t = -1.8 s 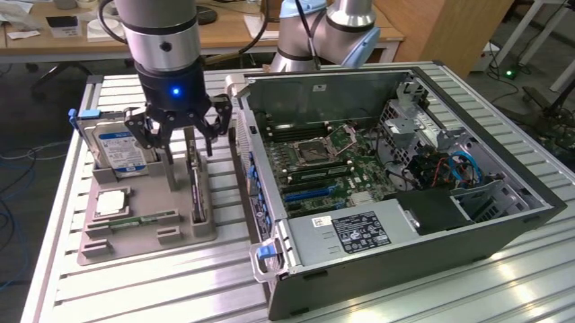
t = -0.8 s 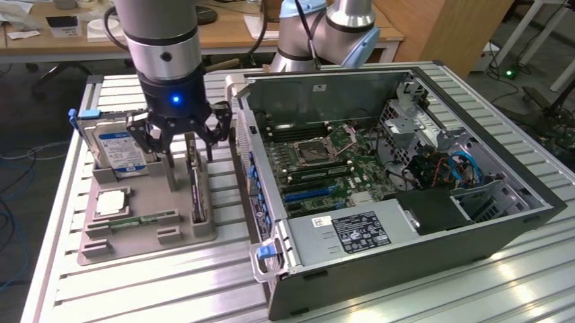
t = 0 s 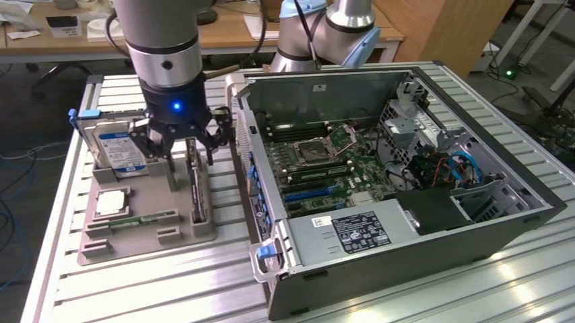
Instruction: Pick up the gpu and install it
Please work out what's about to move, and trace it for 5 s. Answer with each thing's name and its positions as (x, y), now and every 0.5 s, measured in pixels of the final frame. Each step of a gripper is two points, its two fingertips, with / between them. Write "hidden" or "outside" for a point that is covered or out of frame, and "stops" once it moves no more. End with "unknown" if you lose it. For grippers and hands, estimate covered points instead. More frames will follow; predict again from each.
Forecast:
gripper: (209, 162)/(175, 168) (209, 166)/(175, 172) (209, 168)/(176, 174) (209, 171)/(176, 177) (209, 174)/(176, 179) (209, 177)/(177, 182) (209, 178)/(177, 183) (209, 178)/(178, 183) (210, 180)/(178, 184) (210, 183)/(179, 188) (210, 185)/(179, 190)

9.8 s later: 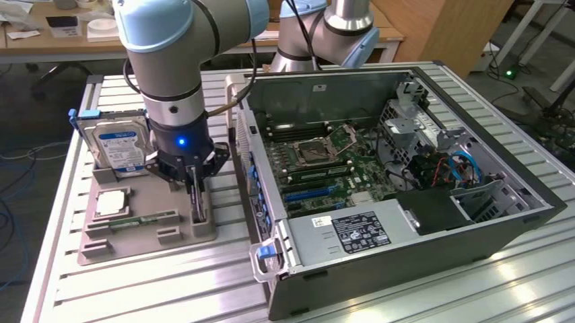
graphics card: (196, 186) (195, 183) (195, 180) (194, 176) (193, 171) (191, 167) (190, 162) stops
gripper: (201, 188)/(191, 190) (201, 187)/(191, 188) (200, 181)/(190, 183) (199, 176)/(189, 177) (198, 170)/(188, 171) (197, 164)/(187, 165) (197, 161)/(186, 163) stops

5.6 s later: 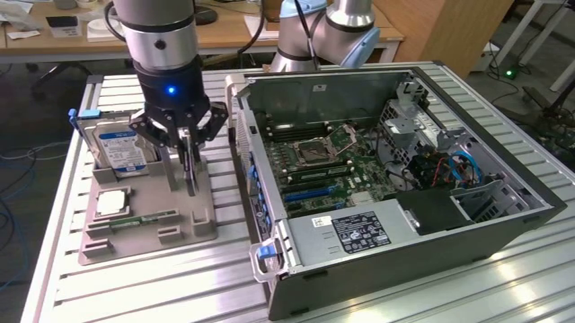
graphics card: (189, 157) (187, 149) (186, 141) (185, 133) (183, 125) (181, 113) (178, 102) (176, 91) (173, 79) (173, 73) (176, 72)
gripper: (196, 159)/(185, 160) (195, 154)/(184, 155) (194, 146)/(183, 148) (193, 136)/(180, 138) (191, 126)/(178, 127) (189, 116)/(176, 118) (187, 105)/(174, 106) (185, 92)/(171, 93) (182, 79)/(167, 80) stops

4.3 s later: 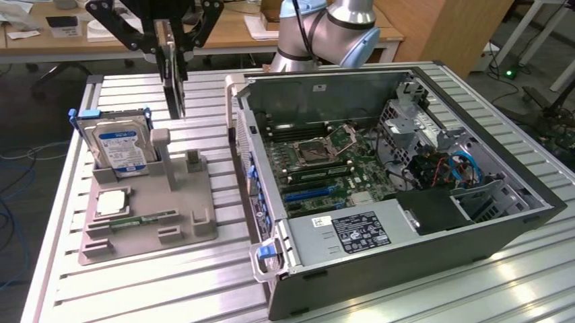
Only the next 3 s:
graphics card: (172, 73) (175, 72) (178, 72) (182, 72) (185, 72) (190, 72) (194, 71)
gripper: (182, 78)/(167, 79) (182, 78)/(167, 79) (185, 78)/(170, 78) (191, 77)/(176, 78) (194, 77)/(180, 78) (198, 77)/(184, 78) (201, 77)/(187, 78)

